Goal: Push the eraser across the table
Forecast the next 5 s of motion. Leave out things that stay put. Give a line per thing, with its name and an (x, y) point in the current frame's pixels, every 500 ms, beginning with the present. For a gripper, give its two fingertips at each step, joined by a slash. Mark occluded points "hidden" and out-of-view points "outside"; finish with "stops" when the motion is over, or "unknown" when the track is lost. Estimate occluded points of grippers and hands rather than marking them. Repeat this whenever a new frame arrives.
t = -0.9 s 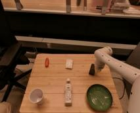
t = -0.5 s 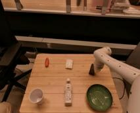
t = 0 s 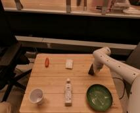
black eraser: (92, 69) (92, 69) (92, 69) (92, 69) (92, 69) (91, 69) (90, 69) (89, 69) (88, 69) (87, 69) (86, 69)
robot gripper: (95, 73)/(96, 73) (95, 73)/(96, 73) (95, 73)/(96, 72) (94, 73)/(96, 72) (94, 73)/(95, 73) (93, 73)/(94, 73) (92, 73)/(93, 73) (91, 73)/(92, 73) (89, 73)/(90, 73) (88, 73)/(89, 73) (87, 73)/(88, 73)

